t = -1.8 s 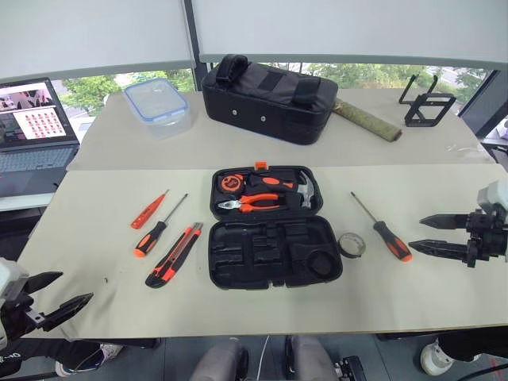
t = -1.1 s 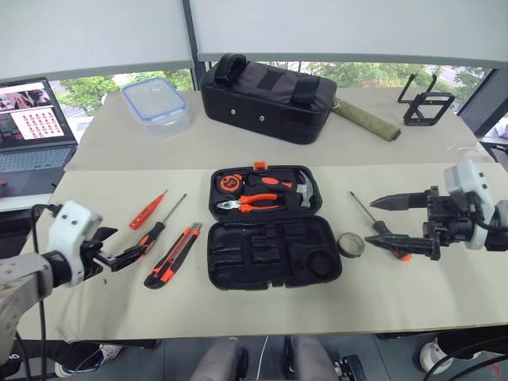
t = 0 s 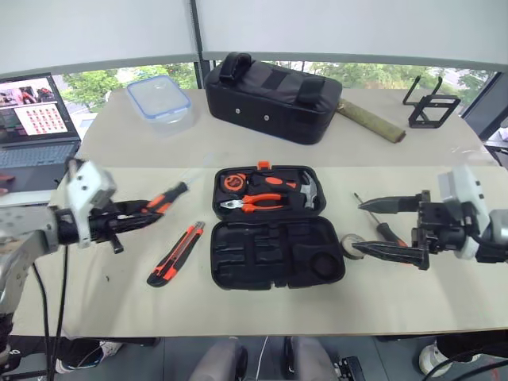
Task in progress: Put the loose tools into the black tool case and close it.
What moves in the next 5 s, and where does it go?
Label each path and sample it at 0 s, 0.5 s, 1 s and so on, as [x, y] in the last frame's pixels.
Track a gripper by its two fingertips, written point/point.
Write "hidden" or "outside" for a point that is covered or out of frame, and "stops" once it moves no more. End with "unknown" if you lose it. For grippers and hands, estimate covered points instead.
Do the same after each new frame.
black and orange screwdriver: [179, 189] [259, 221] [259, 223] [259, 224] [259, 225] [259, 225] [257, 225] [254, 226] [253, 226] stops
black and orange screwdriver: [387, 233] [387, 232] [387, 232] [388, 232] [389, 233] [389, 233] [386, 232] [384, 223] [327, 223] [287, 231] [283, 235]
left gripper: [155, 203]/[163, 214] [232, 221]/[232, 232] [239, 221]/[238, 228] [245, 220]/[244, 225] [252, 219]/[250, 222] [254, 212]/[251, 217] [246, 201]/[244, 224] [236, 199]/[232, 233] [224, 221]/[216, 258] [216, 231]/[210, 270] [215, 225]/[211, 264]
right gripper: [357, 206]/[351, 244] [364, 215]/[353, 255] [363, 211]/[352, 250] [363, 208]/[350, 246] [363, 205]/[348, 242] [378, 211]/[359, 243] [402, 227]/[376, 245] [405, 232]/[387, 240] [348, 224]/[343, 235] [304, 222]/[305, 239] [291, 223]/[292, 234]

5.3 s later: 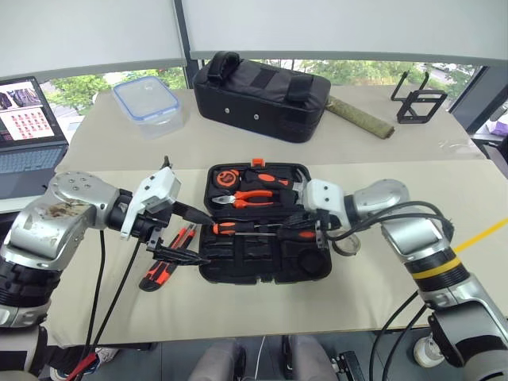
orange voltage tester pen: hidden hidden [141, 213] [141, 213] [187, 224] [235, 236] [245, 242] [244, 241] [242, 241] stops
left gripper: [216, 223]/[211, 261] [201, 215]/[203, 248] [120, 194]/[142, 211] [138, 200]/[154, 213] [189, 217]/[194, 226] [238, 231]/[238, 241] [248, 237]/[248, 245] [247, 235]/[245, 249] [212, 228]/[221, 246] [176, 226]/[195, 241] [170, 236]/[184, 248]
right gripper: [283, 222]/[283, 227] [276, 229]/[275, 234] [287, 185]/[280, 207] [286, 188]/[276, 230] [302, 204]/[290, 245] [314, 219]/[304, 257] [317, 213]/[304, 250] [317, 209]/[303, 244] [314, 212]/[302, 248] [310, 217]/[299, 252] [308, 217]/[298, 253]

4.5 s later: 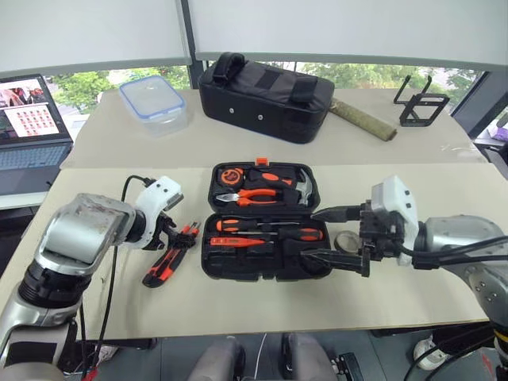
orange and black utility knife: [171, 256] [167, 252] [176, 250] [233, 251] [249, 259] [251, 263] [255, 262] [258, 261] [254, 260] stops
roll of tape: [348, 243] [347, 243] [346, 243] [348, 244] [348, 244] [349, 244] [351, 244] [354, 246] [350, 244] [349, 240] [336, 232]
left gripper: [176, 226]/[195, 241] [170, 236]/[184, 248] [175, 244]/[185, 255] [231, 242]/[233, 261] [247, 249]/[247, 267] [250, 250]/[250, 268] [255, 243]/[254, 259] [252, 253]/[250, 260] [246, 225]/[244, 246] [248, 214]/[242, 250] [241, 216]/[234, 253]
right gripper: [310, 217]/[299, 252] [308, 217]/[298, 253] [308, 219]/[299, 257] [313, 228]/[304, 269] [314, 229]/[303, 269] [314, 227]/[302, 265] [315, 229]/[303, 268] [324, 232]/[312, 269] [356, 241]/[341, 270] [344, 241]/[335, 257] [332, 236]/[329, 241]

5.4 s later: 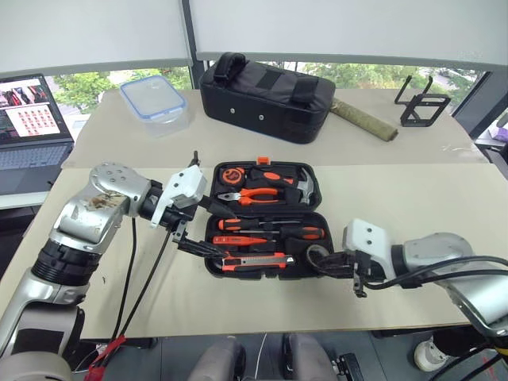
black tool case: [268, 221] [268, 221] [268, 221] [271, 231] [271, 230] [267, 230] [270, 217] [275, 197] [274, 198] [265, 226] [268, 231]
black and orange screwdriver: [256, 223] [256, 223] [256, 223] [257, 233] [257, 232] [253, 232] [256, 223] [261, 210] [260, 216] [251, 233] [255, 231]
black and orange screwdriver: [285, 233] [285, 233] [285, 233] [288, 243] [288, 242] [285, 241] [287, 233] [292, 218] [289, 222] [281, 245] [285, 244]
orange voltage tester pen: [241, 240] [241, 240] [241, 240] [243, 252] [243, 250] [240, 250] [243, 242] [249, 229] [248, 233] [236, 249] [240, 247]
orange and black utility knife: [252, 261] [252, 261] [254, 261] [254, 274] [254, 272] [251, 272] [255, 263] [263, 250] [261, 253] [245, 271] [249, 269]
roll of tape: [319, 258] [315, 258] [317, 259] [320, 271] [320, 270] [316, 269] [319, 260] [325, 244] [322, 246] [309, 275] [312, 273]
left gripper: [237, 217]/[229, 255] [225, 209]/[223, 240] [208, 225]/[207, 229] [207, 247]/[206, 252] [187, 196]/[199, 208] [220, 190]/[224, 196] [228, 180]/[229, 185] [229, 166]/[231, 171] [214, 161]/[227, 176] [174, 194]/[199, 210] [154, 202]/[182, 214]
right gripper: [317, 261]/[316, 268] [330, 234]/[324, 259] [332, 222]/[332, 225] [335, 249]/[335, 254] [354, 199]/[339, 213] [321, 186]/[316, 192] [316, 170]/[312, 175] [324, 148]/[320, 154] [333, 155]/[328, 160] [339, 202]/[326, 218] [355, 209]/[331, 233]

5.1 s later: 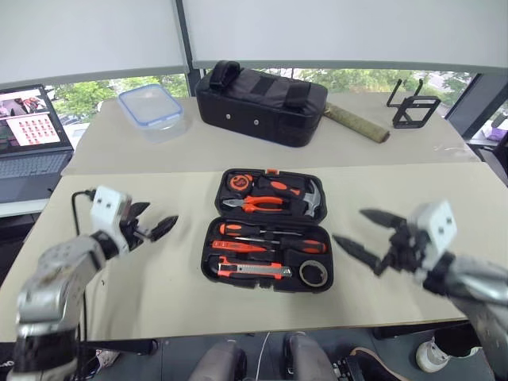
black tool case: [269, 232] [270, 232] [268, 228] [269, 216] [276, 187] [268, 210] [264, 234] [271, 233] [272, 228] [276, 227] [279, 226]
black and orange screwdriver: [256, 231] [256, 232] [255, 230] [255, 222] [261, 204] [255, 212] hidden hidden hidden hidden hidden
black and orange screwdriver: [286, 244] [286, 245] [285, 243] [286, 235] [291, 213] [284, 221] hidden hidden hidden hidden hidden
orange voltage tester pen: [241, 247] [241, 249] [240, 245] [241, 237] [249, 219] [243, 226] hidden hidden hidden hidden hidden
orange and black utility knife: [250, 268] [250, 271] [248, 267] [249, 258] [258, 238] [248, 247] [240, 251] hidden hidden hidden hidden
roll of tape: [313, 273] [315, 275] [312, 273] [312, 262] [319, 237] [309, 249] [302, 259] hidden hidden hidden hidden
left gripper: [150, 203]/[179, 215] [203, 191]/[220, 198] [227, 186]/[234, 191] [225, 174]/[231, 181] [217, 156]/[221, 161] [200, 184]/[207, 192] [176, 202]/[188, 214] [193, 190]/[200, 199] [237, 194]/[238, 198] [261, 210]/[260, 214] [280, 222]/[279, 226]
right gripper: [359, 210]/[332, 236] [330, 195]/[317, 205] [321, 187]/[316, 191] [326, 177]/[321, 181] [334, 153]/[329, 157] [336, 190]/[331, 199] [327, 259]/[323, 271] [315, 284]/[314, 289] [307, 255]/[306, 259] [307, 243]/[306, 247] [307, 243]/[306, 246]

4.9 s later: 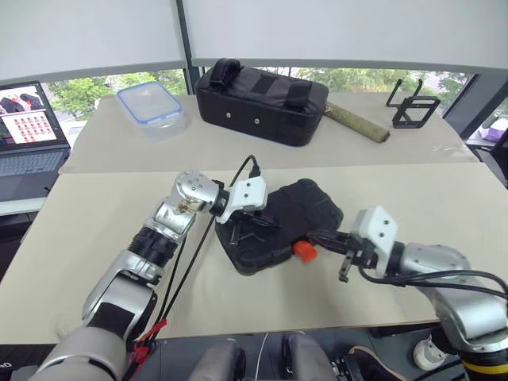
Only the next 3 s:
left gripper: [279, 222]/[279, 226] [283, 221]/[282, 224] [287, 220]/[287, 223] [287, 218]/[286, 221] [283, 217]/[282, 221] [276, 216]/[275, 221] [270, 215]/[269, 221]
right gripper: [307, 233]/[306, 237] [304, 281]/[303, 283] [295, 257]/[294, 260] [299, 253]/[298, 256] [305, 253]/[304, 256] [310, 255]/[309, 258] [315, 257]/[314, 261]

